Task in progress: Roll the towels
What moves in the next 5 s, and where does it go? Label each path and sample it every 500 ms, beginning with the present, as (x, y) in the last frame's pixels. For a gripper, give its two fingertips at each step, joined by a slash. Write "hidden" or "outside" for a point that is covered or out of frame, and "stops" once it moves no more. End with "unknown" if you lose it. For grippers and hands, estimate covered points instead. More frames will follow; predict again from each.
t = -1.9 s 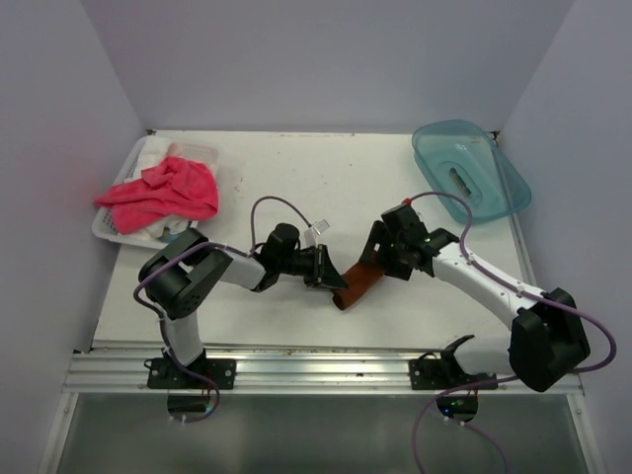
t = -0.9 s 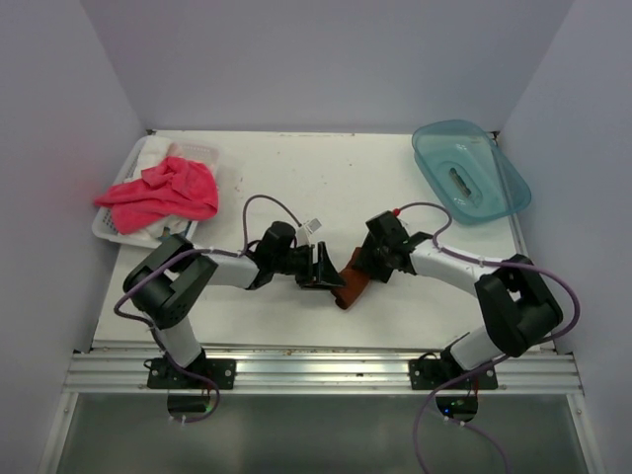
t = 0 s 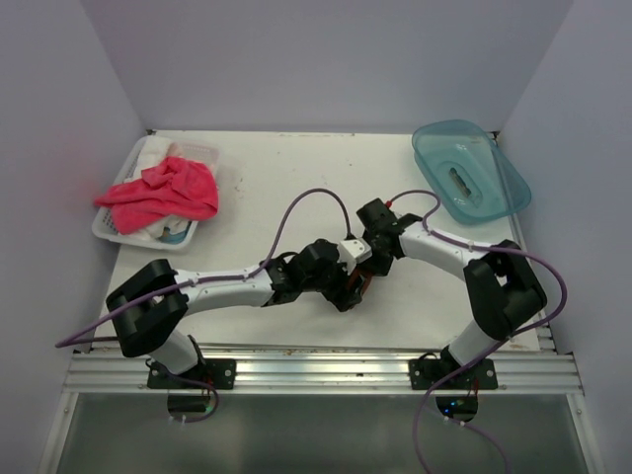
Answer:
brown rolled towel: (357, 277) (362, 277) (367, 277) (370, 275) (371, 275) (372, 275) (372, 276) (372, 276) (369, 276) stops
robot's left gripper: (344, 279)/(360, 299) (347, 281)/(362, 299) (344, 283)/(357, 294) (347, 285)/(359, 296) (347, 287)/(359, 297) (346, 286)/(360, 298) (342, 285)/(357, 299) (337, 281)/(352, 295) stops
robot's right gripper: (357, 268)/(370, 273) (359, 267)/(375, 274) (358, 258)/(385, 270) (360, 265)/(387, 277) (356, 265)/(384, 275) (353, 262)/(382, 271) (353, 266)/(382, 273) (358, 262)/(388, 270) (354, 270)/(377, 277) stops

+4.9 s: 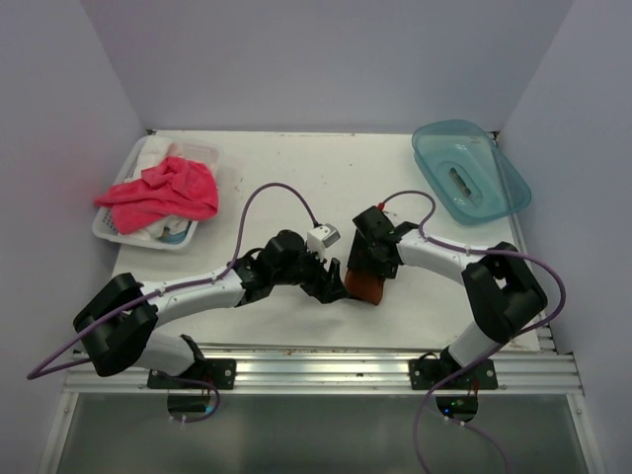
brown rolled towel: (367, 274) (357, 269) (371, 228) (439, 158) (463, 179) (476, 195) (473, 205) (470, 201) (462, 199) (465, 205) (469, 208)
translucent teal bin: (470, 171) (470, 171) (470, 171) (470, 171) (470, 171) (470, 171) (466, 173) (456, 171) (444, 171) (448, 175) (453, 180)
robot's left gripper: (332, 280)/(348, 293) (332, 280)/(348, 293) (316, 254)/(332, 266) (308, 245)/(324, 256) stops
robot's right gripper: (354, 268)/(378, 274) (351, 267)/(359, 269) (362, 228)/(370, 232) (443, 148)/(449, 155) (464, 172)/(469, 179) (478, 186)/(483, 193) (471, 205)/(477, 211) (466, 201)/(473, 206) (456, 200)/(463, 204) (462, 205)/(470, 209) (465, 201)/(482, 212)

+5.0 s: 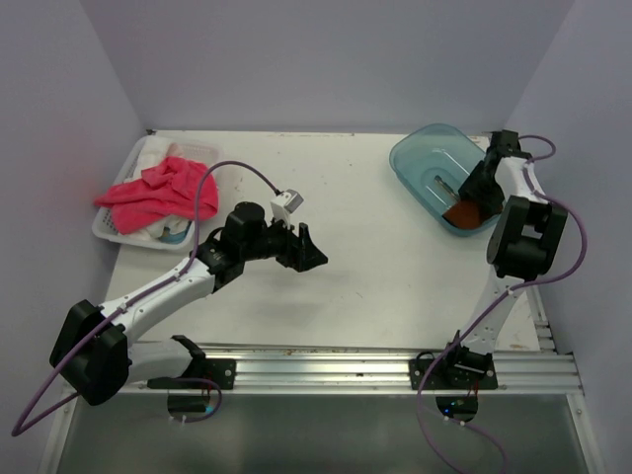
brown rolled towel: (469, 208) (470, 207) (470, 207) (476, 209) (480, 208) stops
pink towel: (161, 195) (161, 195) (161, 195) (161, 195) (161, 195) (161, 195) (161, 195) (161, 194) (174, 196) (215, 204) (255, 214)
robot's left gripper: (311, 249)/(326, 259) (310, 249)/(326, 258) (310, 249)/(325, 258) (312, 247)/(328, 256) (312, 244)/(329, 253) (279, 209)/(304, 215) (221, 193)/(256, 190) (168, 199)/(197, 185) (179, 198)/(181, 198) (173, 164)/(173, 164) (269, 178)/(269, 178)
robot's right gripper: (465, 202)/(481, 212) (470, 199)/(490, 212) (460, 176)/(469, 182) (463, 200)/(472, 205) (452, 178)/(466, 187) (371, 198)/(395, 201) (354, 232)/(383, 229) (351, 235)/(379, 231) (351, 236)/(379, 234) (351, 236)/(380, 234) (364, 227)/(394, 227)

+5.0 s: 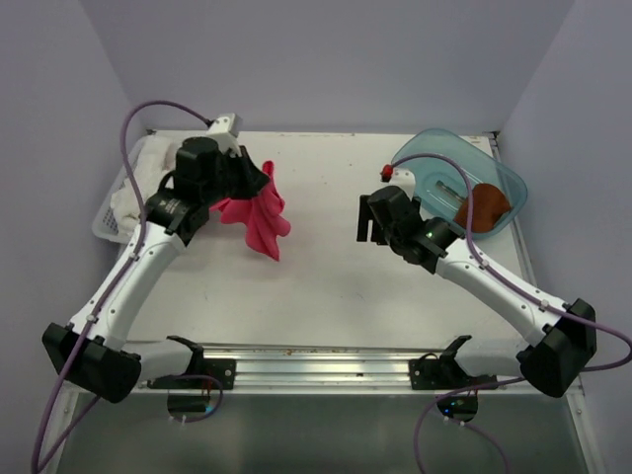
pink towel: (253, 211) (286, 243) (286, 243) (285, 242) (286, 243) (287, 243) (298, 241) (326, 239) (326, 239) (328, 239) (333, 224)
robot's left gripper: (269, 179)/(269, 179) (281, 208)/(304, 209) (224, 215)/(247, 209) (224, 223)/(246, 218) (225, 224)/(247, 219) (227, 225)/(249, 220) (229, 227)/(251, 223) (235, 230)/(255, 226) (255, 259)/(281, 260) (268, 259)/(271, 259) (257, 186)/(257, 186)
robot's right gripper: (364, 226)/(394, 227) (363, 240)/(393, 238) (314, 276)/(337, 271) (315, 265)/(315, 265) (372, 245)/(372, 245) (309, 266)/(332, 264) (356, 245)/(356, 245) (404, 243)/(421, 247) (389, 260)/(412, 265) (391, 265)/(393, 266) (413, 219)/(413, 219)

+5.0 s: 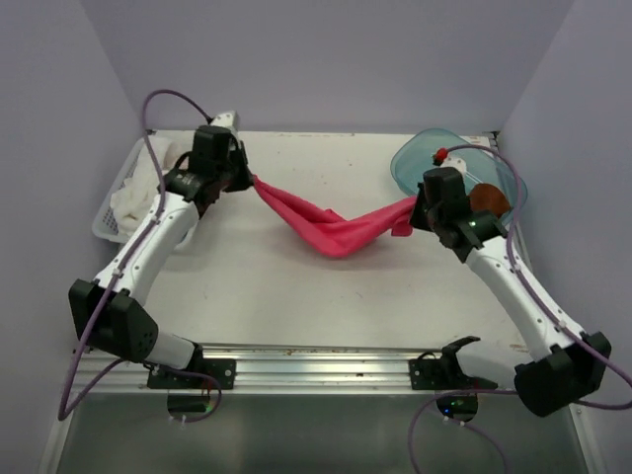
pink towel: (333, 223) (331, 216) (329, 219) (328, 222) (328, 222) (328, 219) (351, 156) (339, 227) (338, 235) stops
robot's left gripper: (252, 177)/(252, 177) (220, 138)/(220, 138) (255, 174)/(255, 174) (255, 171)/(255, 171) (255, 172)/(255, 172) (254, 160)/(254, 160) (212, 99)/(212, 99) (216, 235)/(235, 227) (210, 244)/(229, 237) (228, 254)/(241, 250) (237, 244)/(237, 244)
robot's right gripper: (416, 213)/(416, 213) (448, 205)/(448, 205) (418, 219)/(435, 221) (403, 233)/(423, 237) (397, 241)/(412, 245) (408, 210)/(408, 210) (460, 150)/(460, 150) (436, 275)/(453, 284) (442, 268)/(452, 274) (433, 274)/(447, 282) (433, 273)/(447, 280)

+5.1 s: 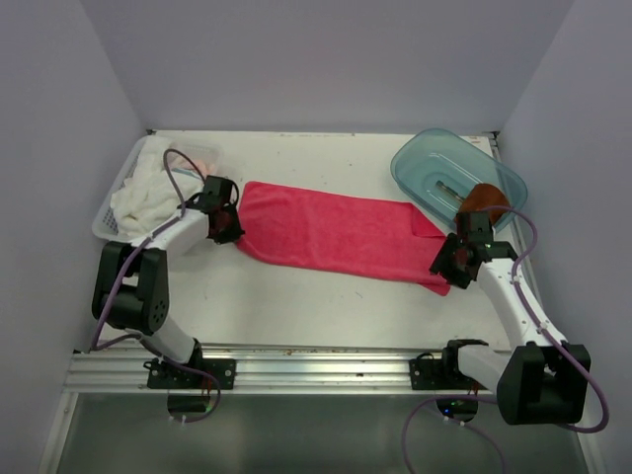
robot's left gripper: (238, 238)/(238, 238) (250, 199)/(250, 199) (224, 240)/(244, 234) (235, 244)/(235, 244) (247, 202)/(247, 202) (246, 197)/(261, 193) (248, 206)/(259, 203) (255, 206)/(256, 205) (254, 199)/(254, 199) (251, 186)/(251, 186) (249, 208)/(261, 205)
robot's right gripper: (433, 273)/(447, 280) (434, 271)/(447, 278) (433, 270)/(448, 278) (433, 268)/(448, 276) (433, 268)/(448, 276) (433, 267)/(449, 276) (434, 267)/(449, 276) (433, 268)/(450, 277) (428, 280)/(444, 289) (432, 282)/(434, 284) (433, 282)/(433, 282)

